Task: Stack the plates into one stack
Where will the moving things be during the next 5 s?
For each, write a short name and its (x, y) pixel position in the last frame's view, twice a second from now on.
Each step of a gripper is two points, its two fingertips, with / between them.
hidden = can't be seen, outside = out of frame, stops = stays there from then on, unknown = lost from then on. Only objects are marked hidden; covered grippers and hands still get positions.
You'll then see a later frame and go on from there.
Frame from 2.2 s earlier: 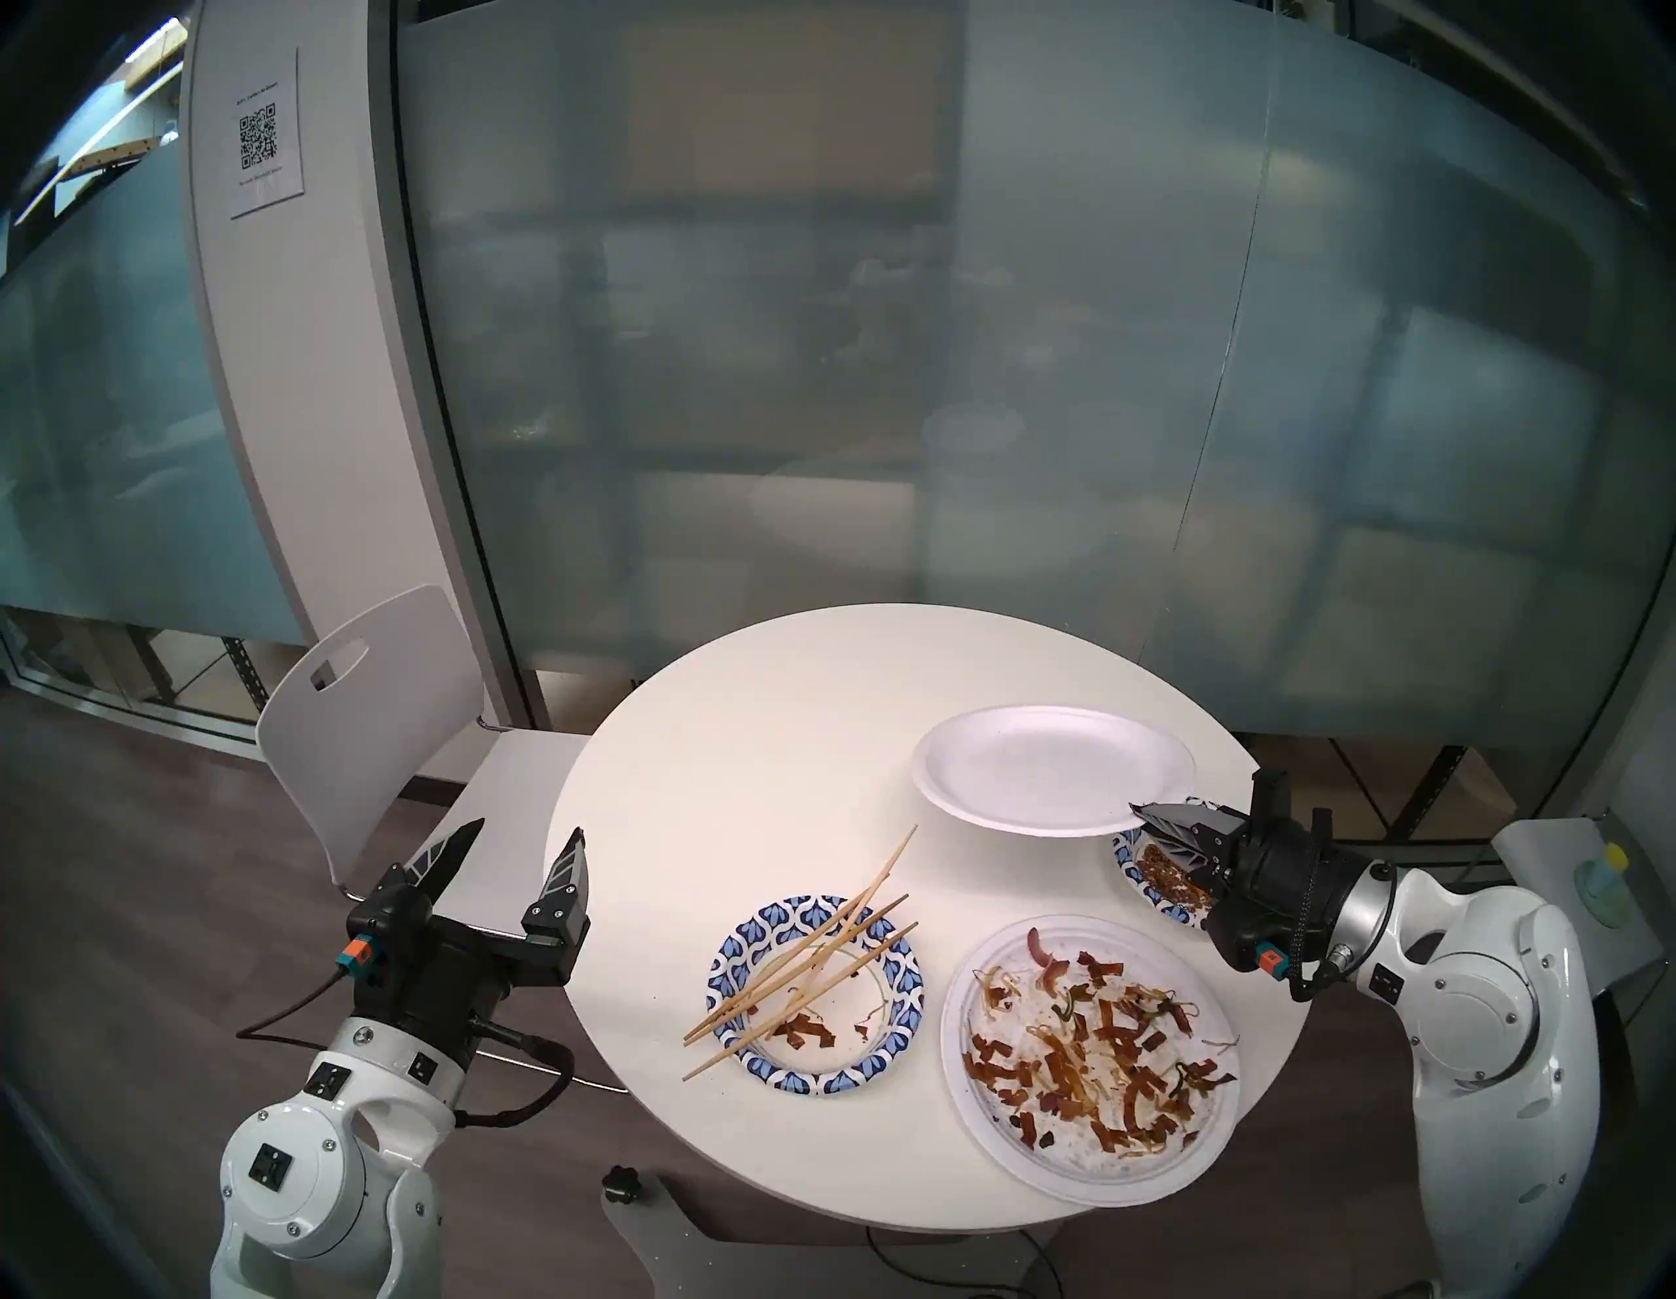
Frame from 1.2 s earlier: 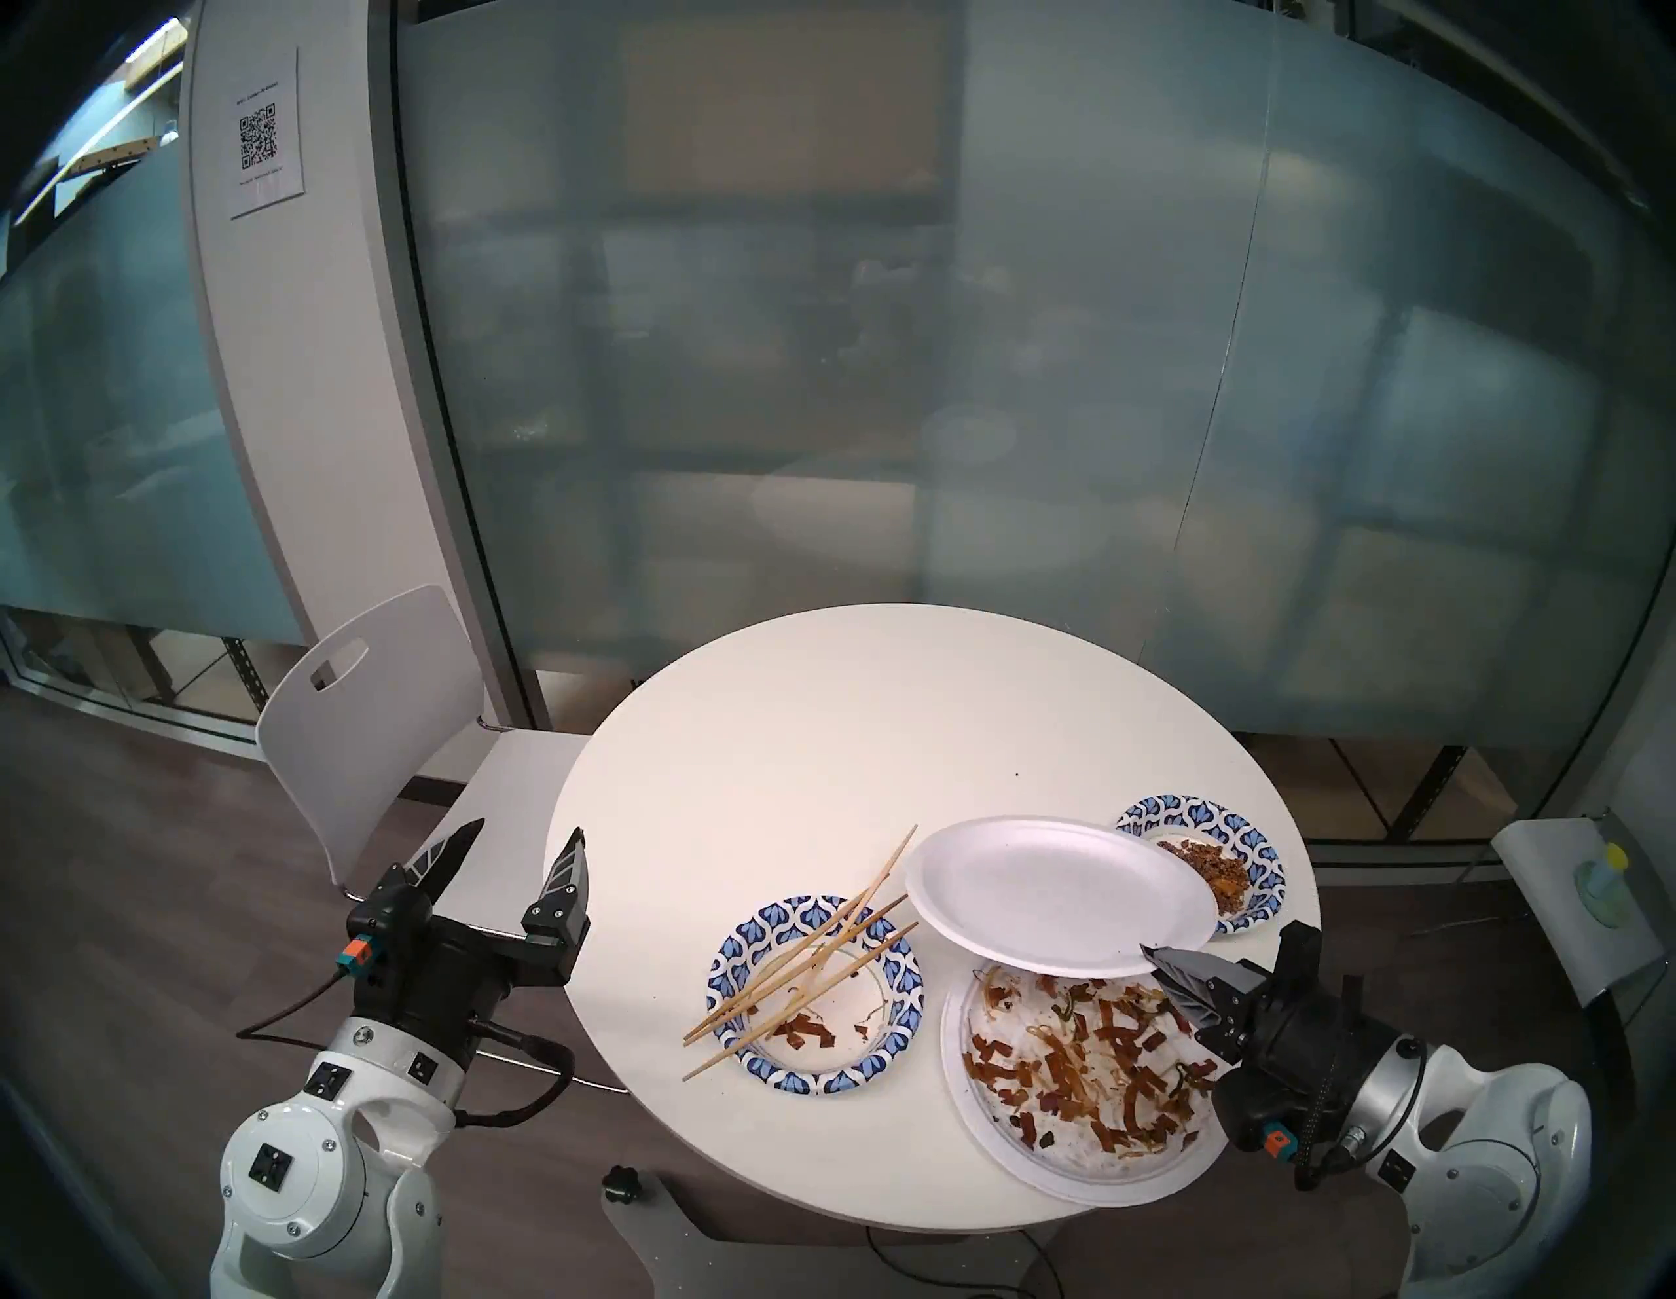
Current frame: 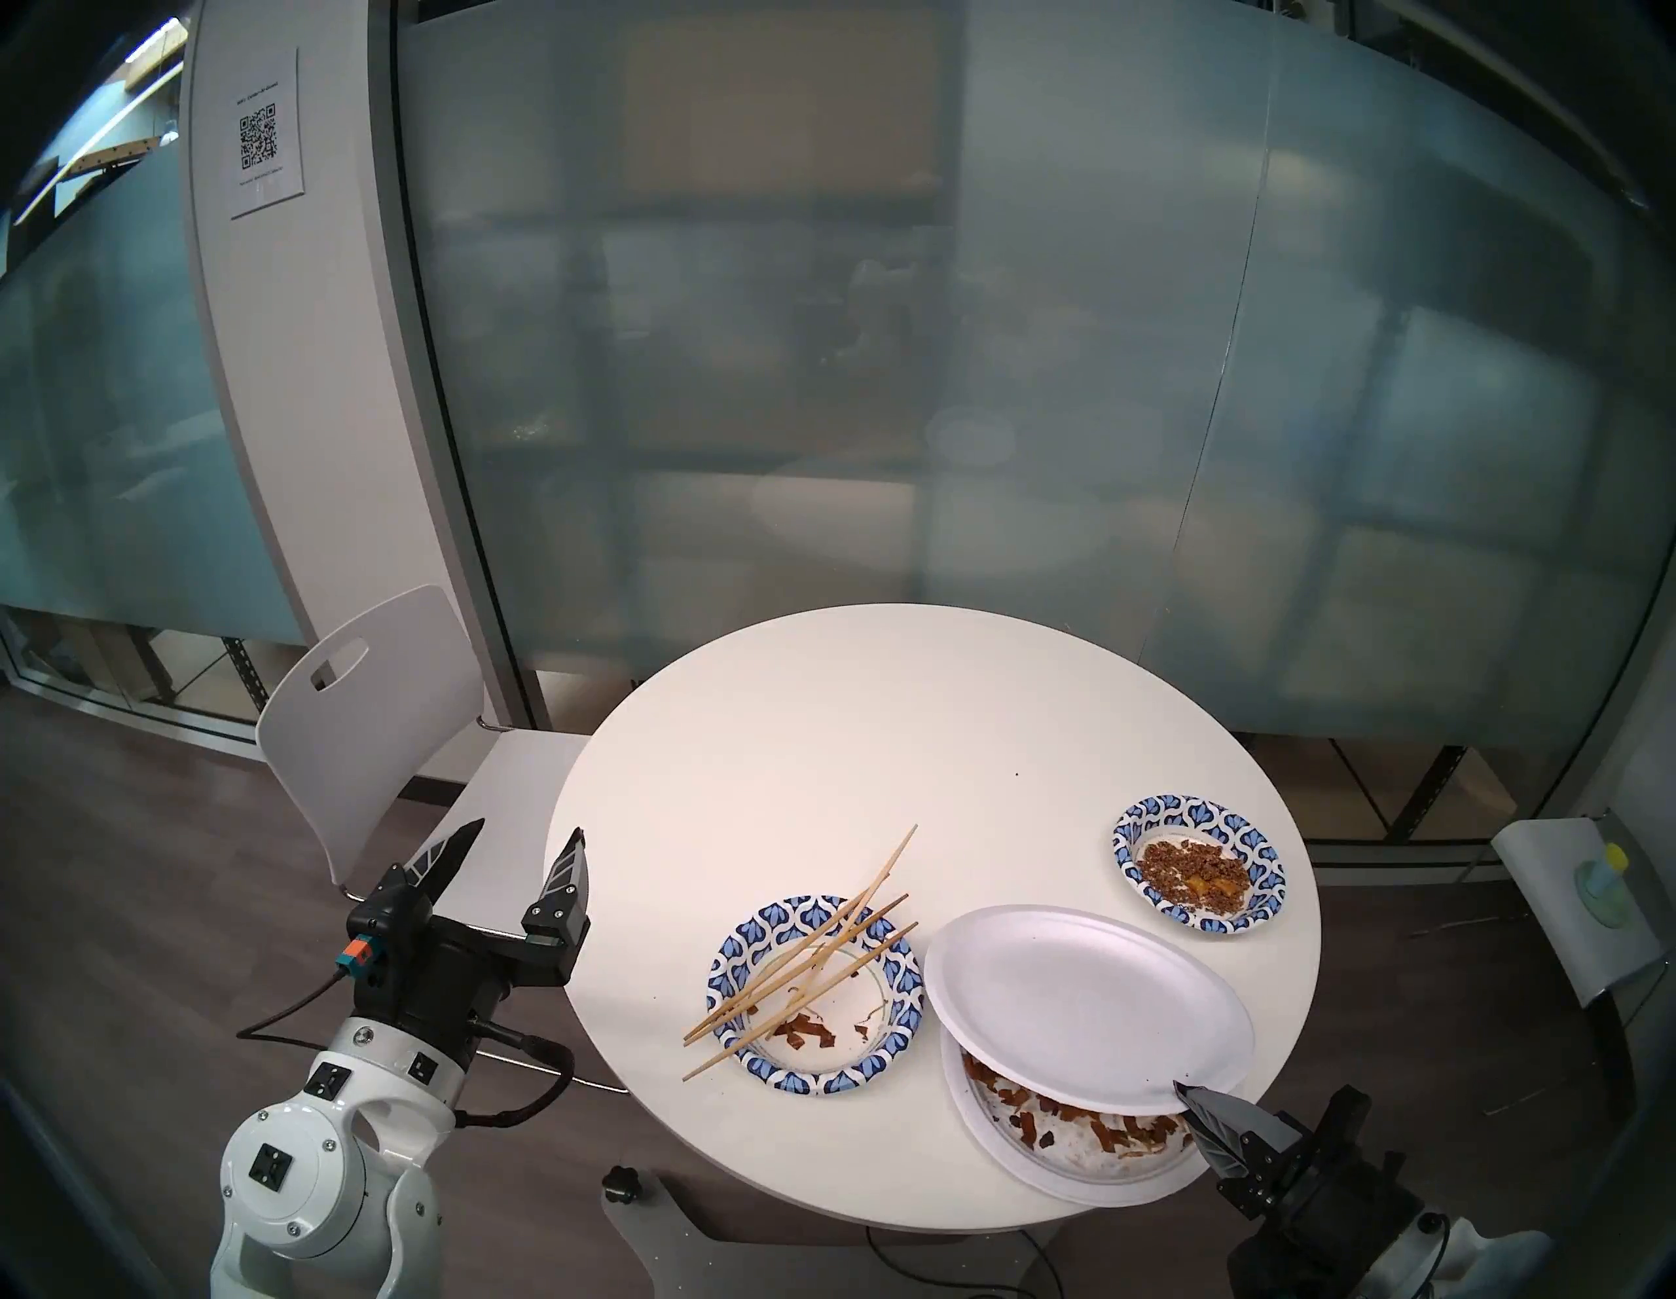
empty white paper plate: (1089, 1008) (1091, 1032) (1094, 1048) (1090, 1051) (1078, 1049) (1079, 1054) stops
robot's right gripper: (1184, 1083)/(1183, 1086) (1182, 1117)/(1181, 1120) (1178, 1145)/(1177, 1148) (1192, 1148)/(1191, 1151) (1161, 1149)/(1160, 1152) (1153, 1156)/(1152, 1163) (1180, 1161)/(1173, 1188) (1187, 1144)/(1181, 1174) (1175, 1121)/(1163, 1179) (1192, 1124)/(1173, 1207) (1209, 1088)/(1192, 1177)

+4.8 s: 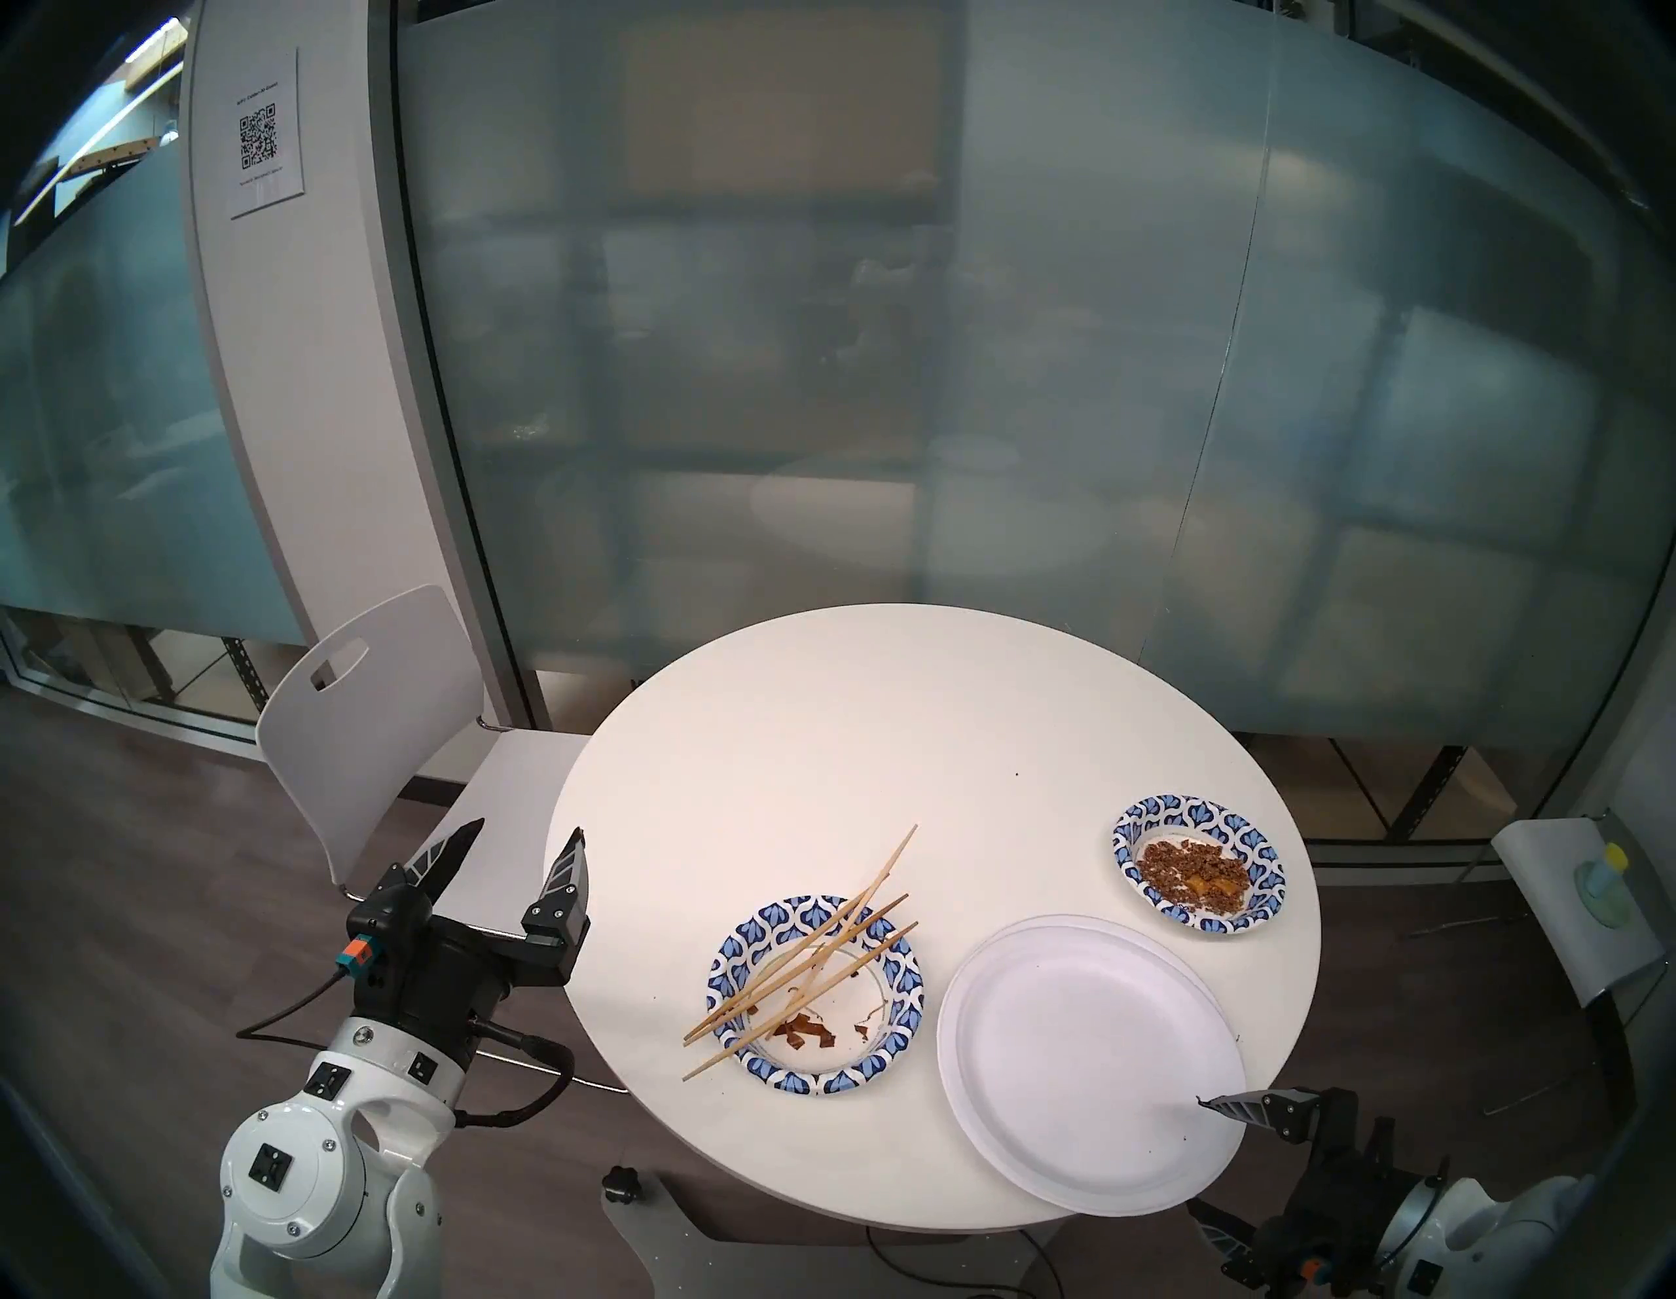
robot's left gripper: (481, 822)/(577, 829) (481, 822)/(577, 829) (481, 822)/(577, 829) (481, 822)/(577, 829) (481, 822)/(577, 829) (515, 809)/(609, 837) (594, 812)/(673, 869) (694, 847)/(758, 915) (729, 887)/(789, 959) (767, 931)/(824, 1008) (794, 943)/(848, 1022)
robot's right gripper: (1206, 1105)/(1190, 1190) (1206, 1066)/(1191, 1160) (1216, 1084)/(1198, 1184) (1223, 1073)/(1202, 1177) (1211, 1006)/(1183, 1112) (1208, 965)/(1165, 1066) (1211, 976)/(1163, 1073) (1214, 987)/(1163, 1085) (1218, 988)/(1167, 1085) (1224, 985)/(1172, 1080) (1236, 995)/(1182, 1090)

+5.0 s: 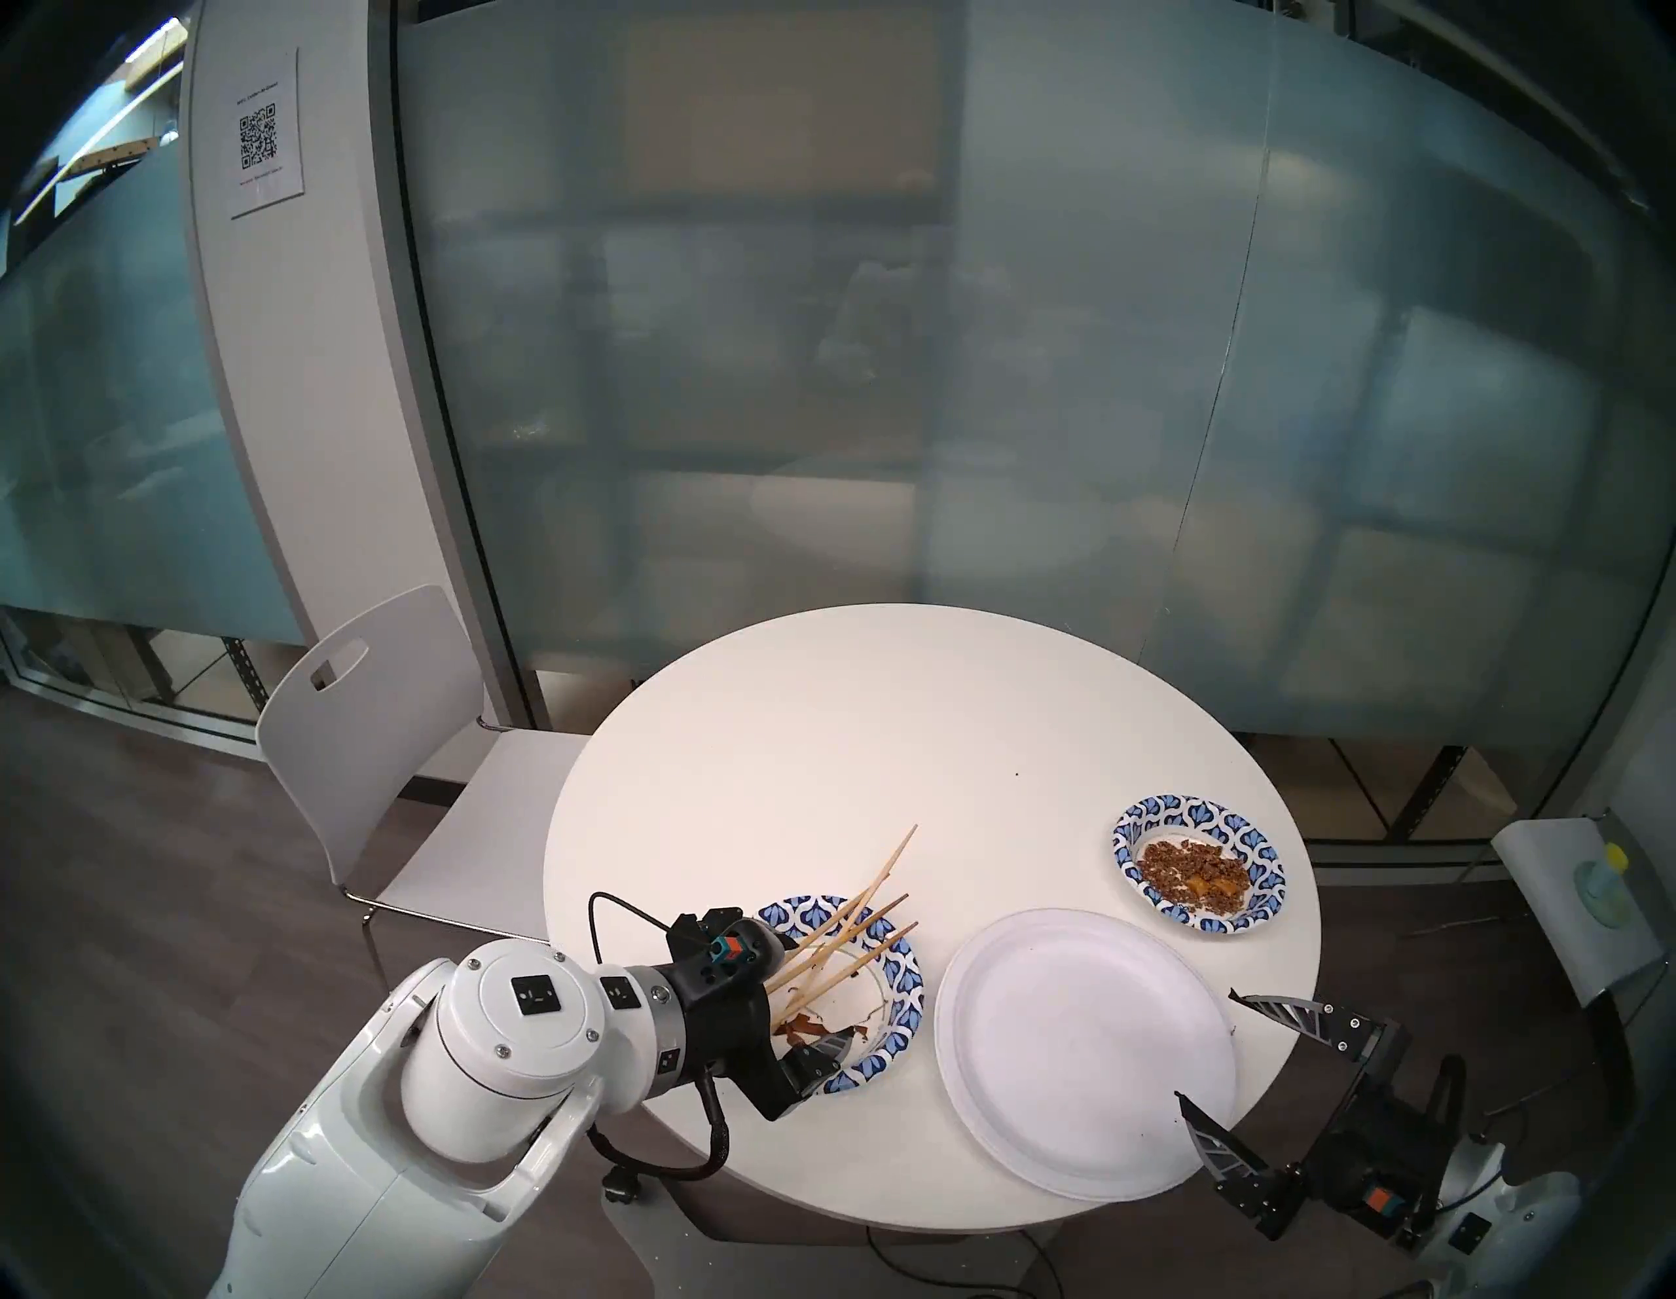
wooden chopsticks: (804, 964) (804, 964) (804, 964) (804, 964) (805, 964) (806, 964) (807, 964) (817, 964) (825, 956) (818, 929) (811, 902)
robot's left gripper: (794, 943)/(848, 1022) (800, 937)/(853, 1012) (807, 927)/(859, 1000) (809, 919)/(859, 991) (816, 920)/(858, 981) (809, 916)/(847, 970) (819, 927)/(848, 970) (829, 938)/(848, 966) (839, 943)/(844, 952) (847, 939)/(853, 948) (840, 908)/(845, 917)
robot's right gripper: (1236, 995)/(1182, 1090) (1251, 1007)/(1195, 1103) (1248, 1005)/(1190, 1100) (1249, 1004)/(1190, 1098) (1256, 1012)/(1195, 1105) (1257, 1015)/(1196, 1110) (1254, 1013)/(1194, 1107) (1253, 1011)/(1192, 1104) (1253, 1012)/(1192, 1105) (1247, 1008)/(1186, 1102) (1160, 989)/(1109, 1089)

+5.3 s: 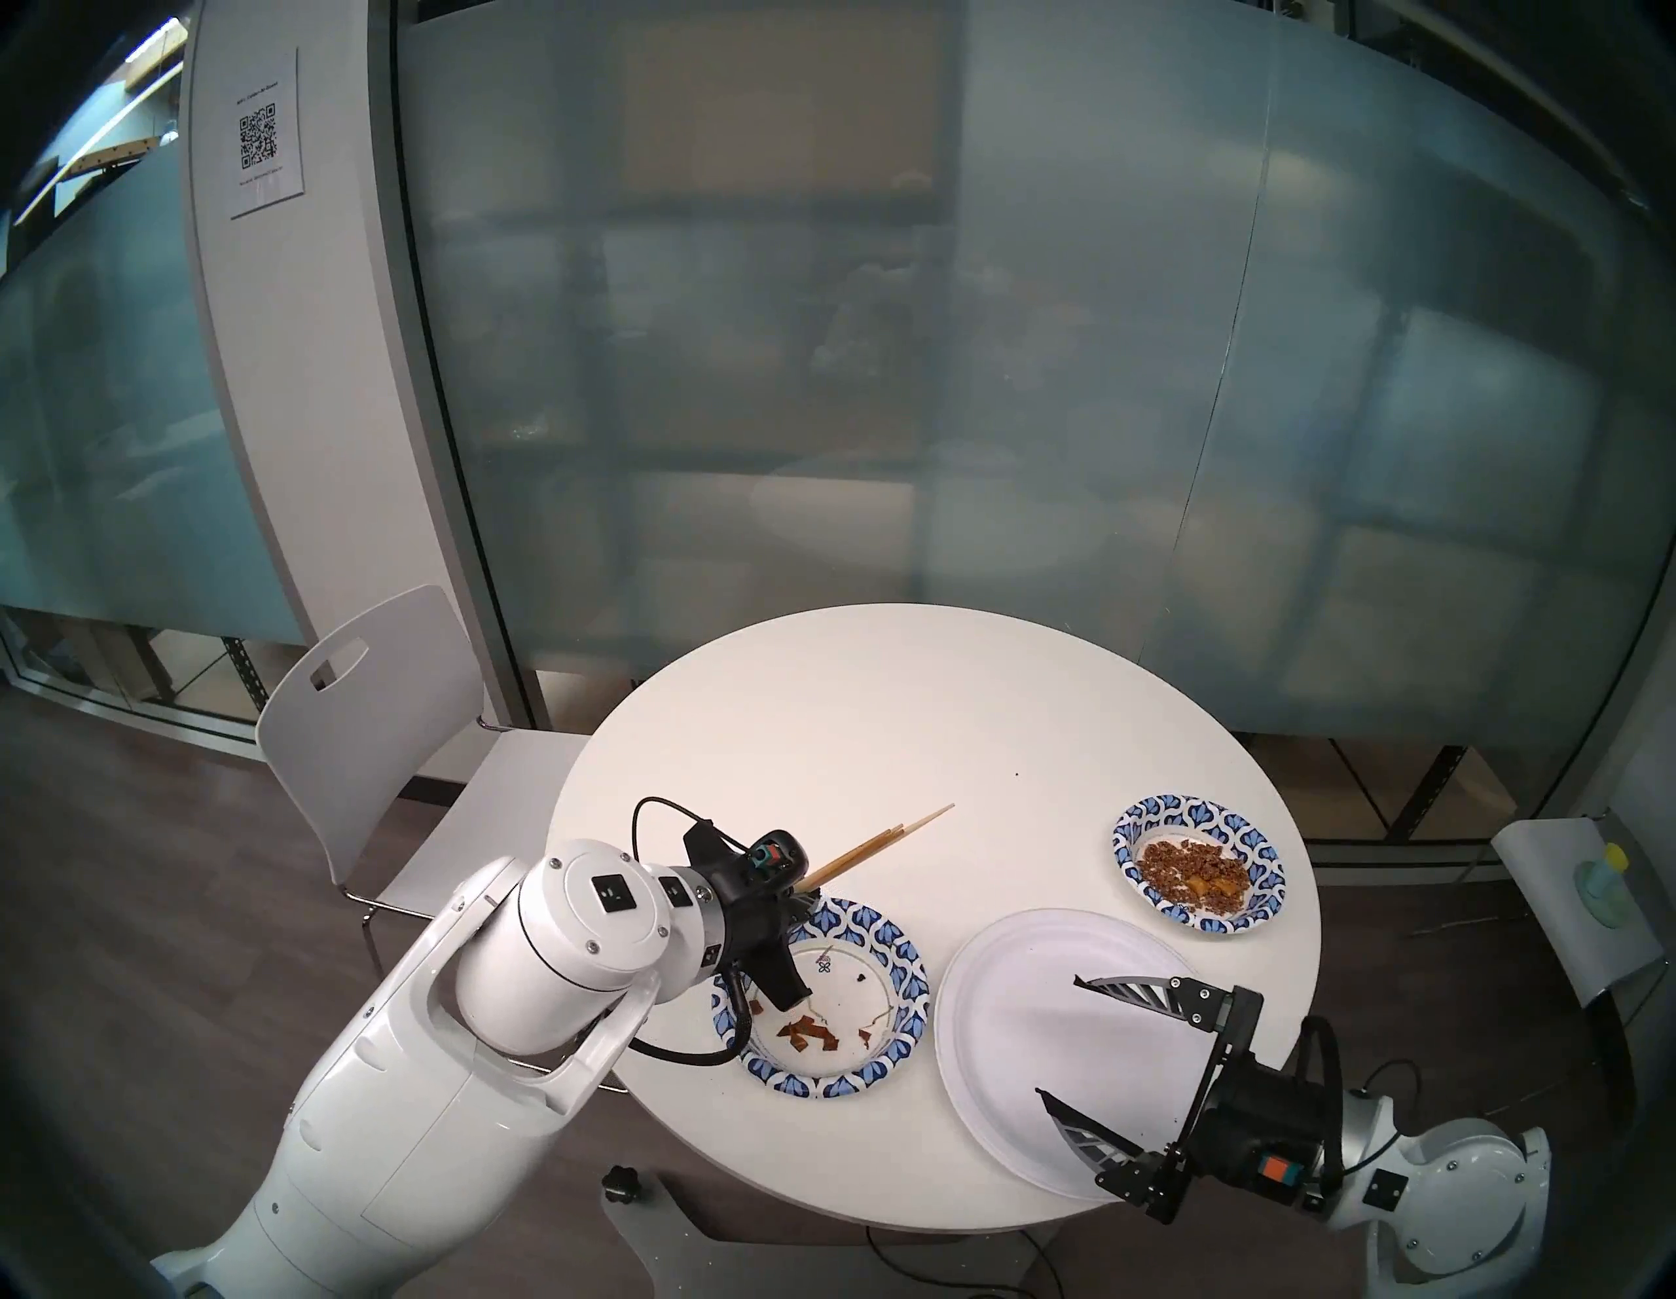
blue patterned paper plate: (822, 998) (822, 998) (822, 998) (822, 998) (822, 998) (822, 998) (823, 996) (827, 985) (830, 974) (854, 949) (878, 924)
wooden chopsticks: (807, 885) (780, 883) (752, 880) (725, 877) (723, 880) (720, 883) (717, 885) (715, 884) (712, 883) (714, 870) (716, 858)
robot's left gripper: (815, 886)/(820, 894) (777, 878)/(782, 886) (750, 878)/(756, 886) (736, 879)/(741, 887) (732, 878)/(737, 886) (729, 878)/(735, 887) (728, 887)/(733, 895) (725, 887)/(730, 895) (722, 885)/(728, 893) (720, 877)/(725, 885) (719, 857)/(724, 864)
robot's right gripper: (1088, 980)/(1050, 1085) (992, 986)/(974, 1093) (929, 978)/(923, 1081) (887, 971)/(891, 1074) (870, 976)/(877, 1079) (858, 995)/(867, 1087) (865, 1008)/(875, 1076) (860, 1017)/(868, 1067) (859, 1029)/(866, 1063) (858, 1015)/(863, 1039) (888, 988)/(890, 994)

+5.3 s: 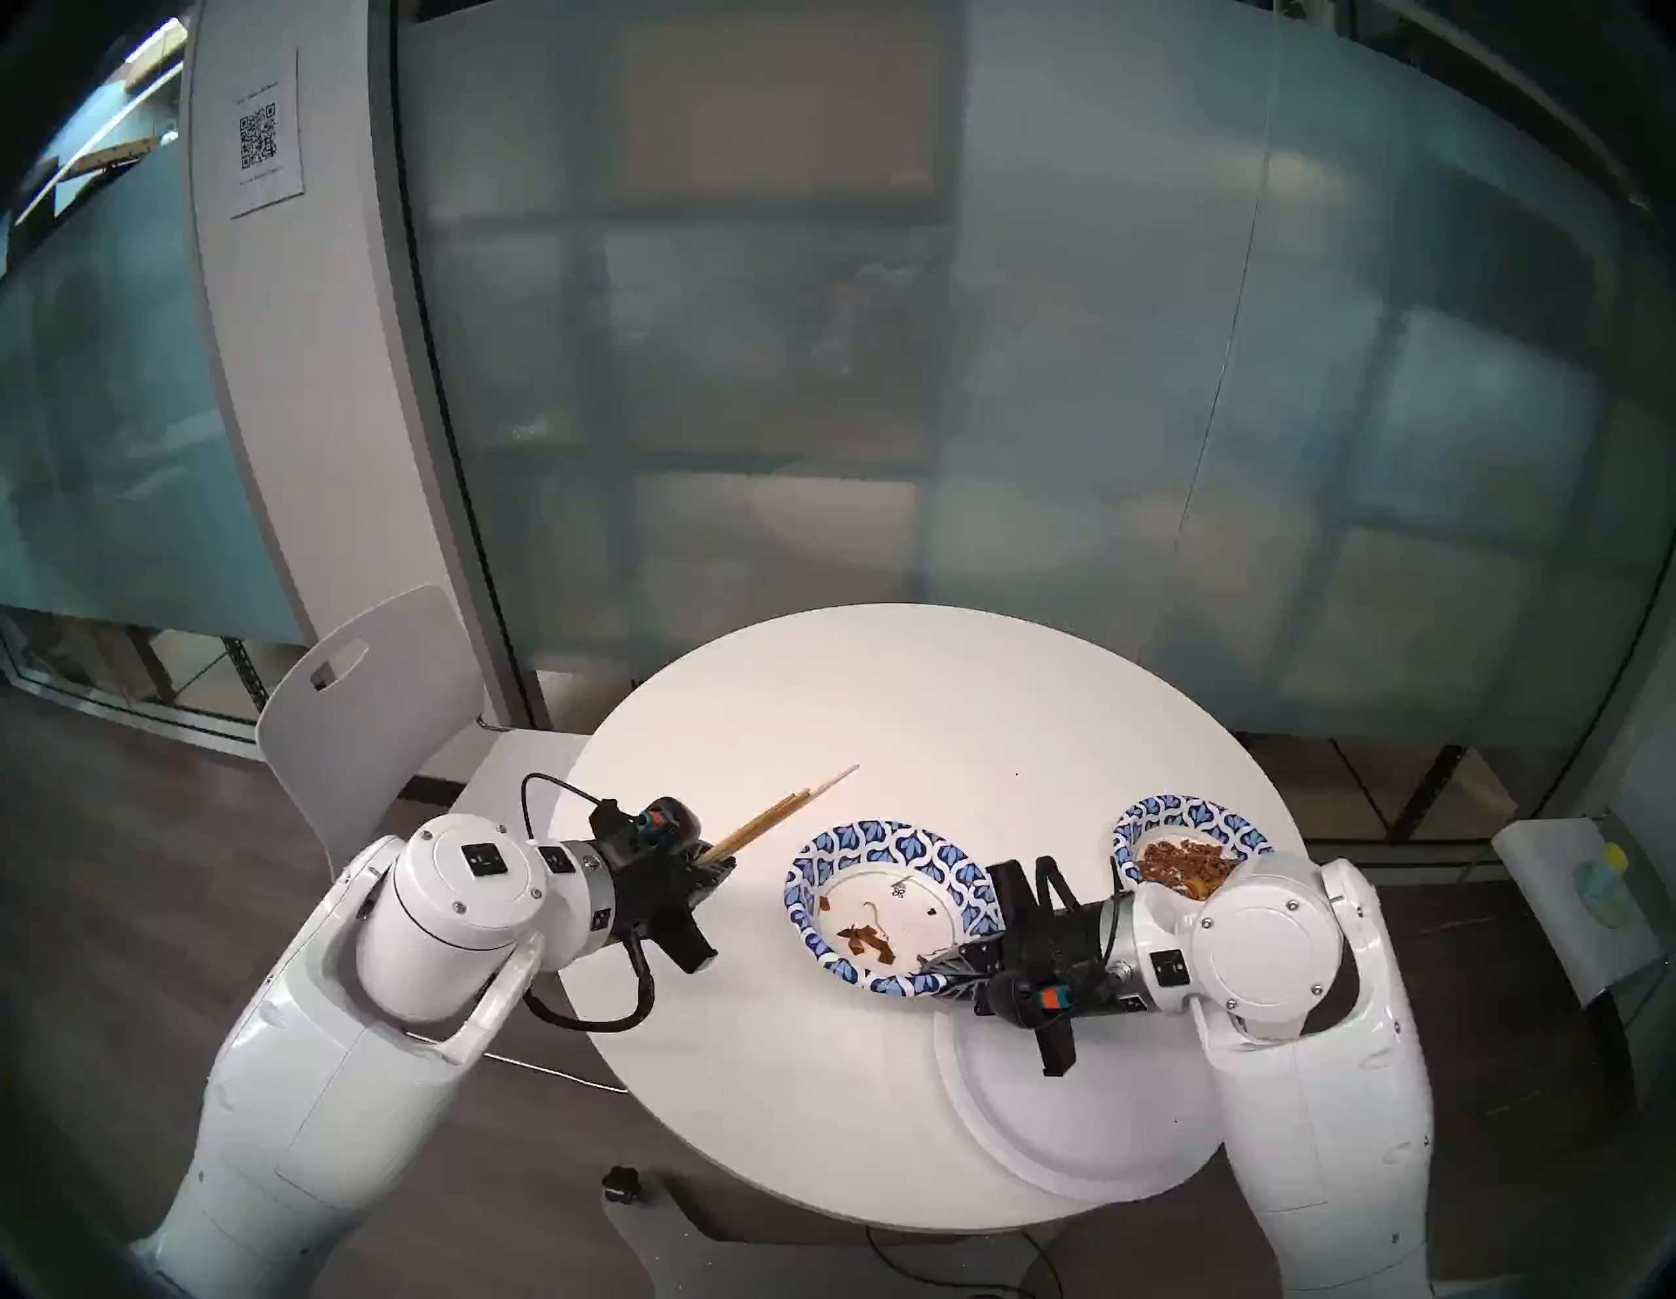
blue patterned paper plate: (893, 909) (975, 926) (1041, 974) (1074, 1044) (1093, 1102) (1099, 1096) (1101, 1076) (1104, 1062) stops
wooden chopsticks: (717, 851) (750, 870) (779, 889) stops
robot's left gripper: (727, 855)/(733, 862) (761, 873)/(767, 881) (787, 889)/(792, 898) (806, 902)/(811, 911) (802, 901)/(808, 909) stops
robot's right gripper: (917, 970)/(919, 975) (998, 994)/(999, 999) (1062, 1037)/(1063, 1044) (1093, 1127)/(1094, 1134) (1111, 1186)/(1111, 1193) (1114, 1180)/(1114, 1184) (1119, 1141)/(1120, 1145) (1120, 1143)/(1120, 1147) (1136, 1104)/(1137, 1142) (1145, 1086)/(1146, 1174) (1183, 1076)/(1165, 1178)

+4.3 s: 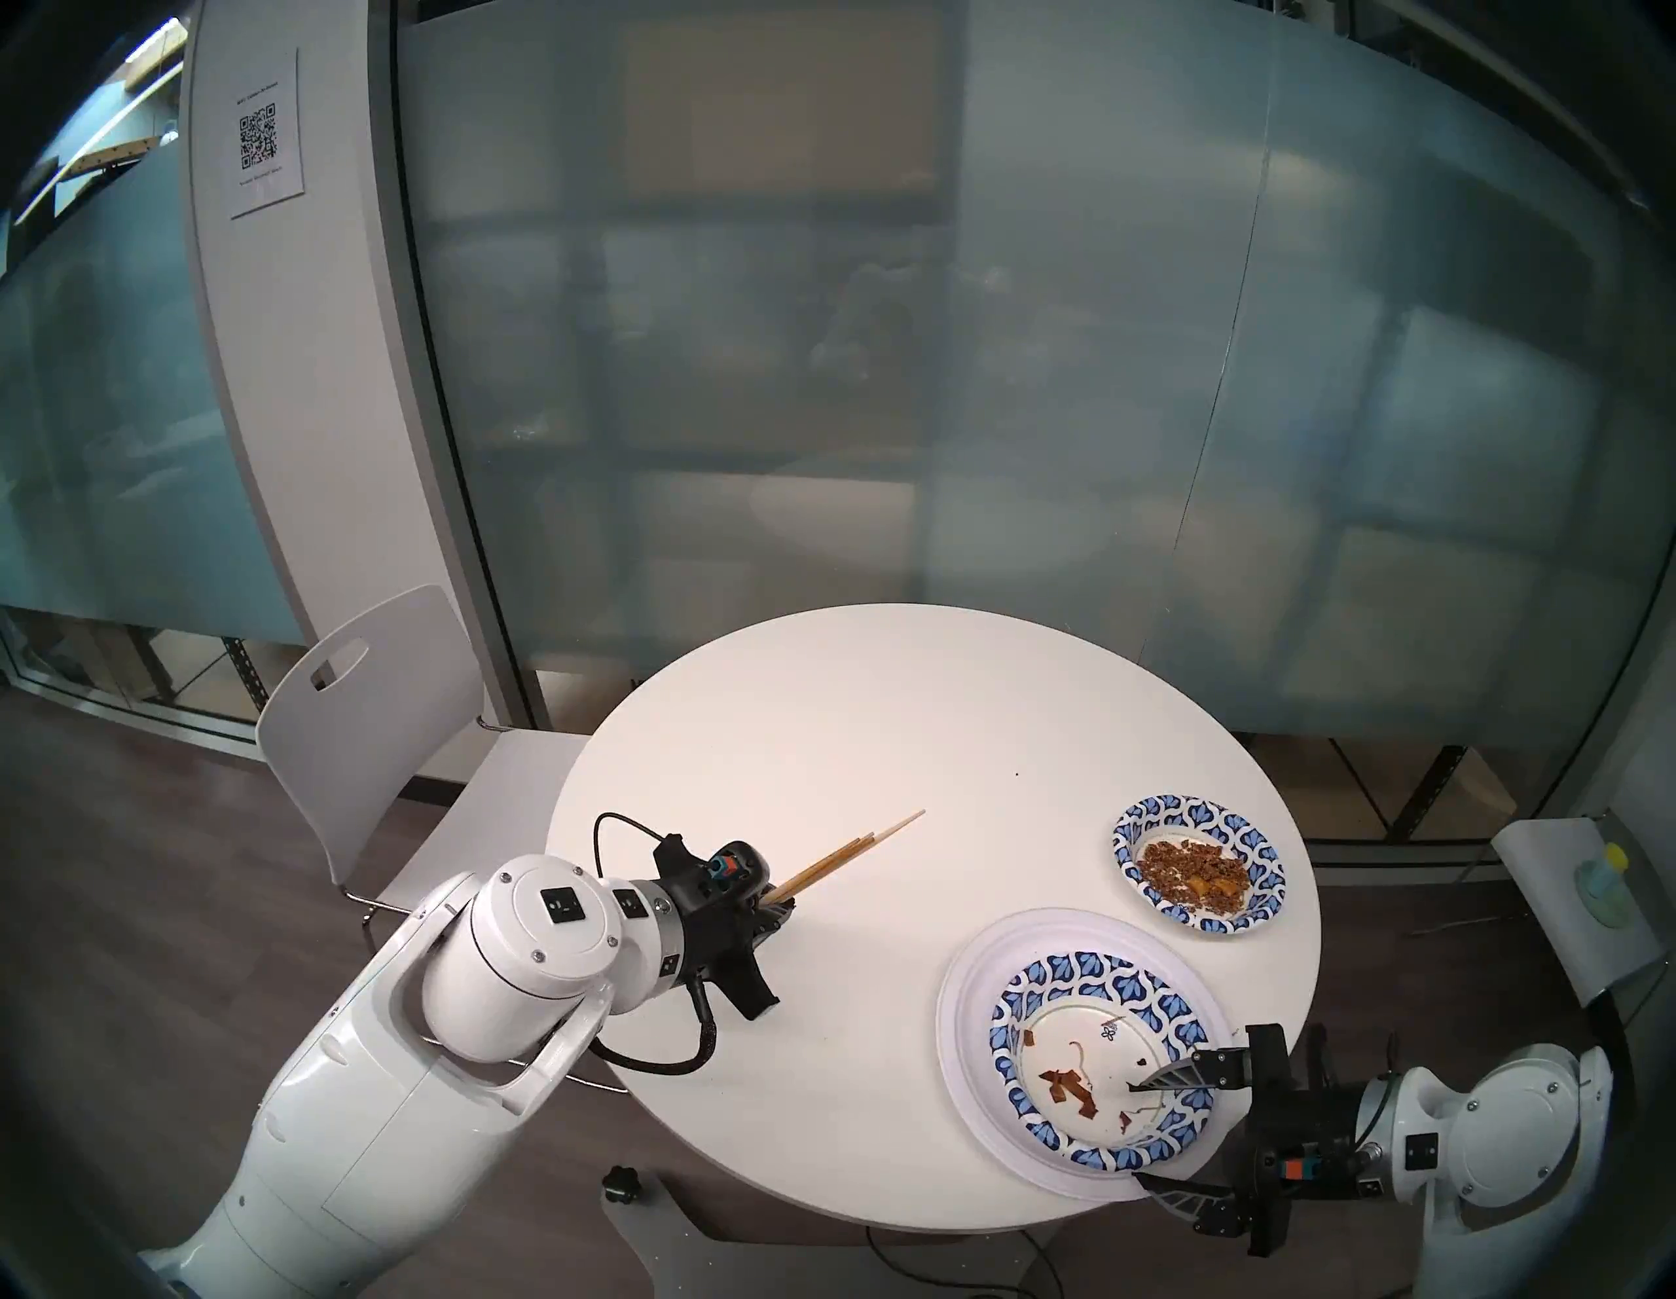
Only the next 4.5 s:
robot's right gripper: (1138, 1093)/(1140, 1157) (1161, 1089)/(1156, 1187) (1231, 1054)/(1194, 1147) (1262, 1101)/(1254, 1113) (1271, 1125)/(1268, 1127) (1264, 1146)/(1261, 1149) (1242, 1168)/(1240, 1170) (1241, 1173)/(1239, 1175) (1218, 1191)/(1216, 1193) (1217, 1176)/(1215, 1178)

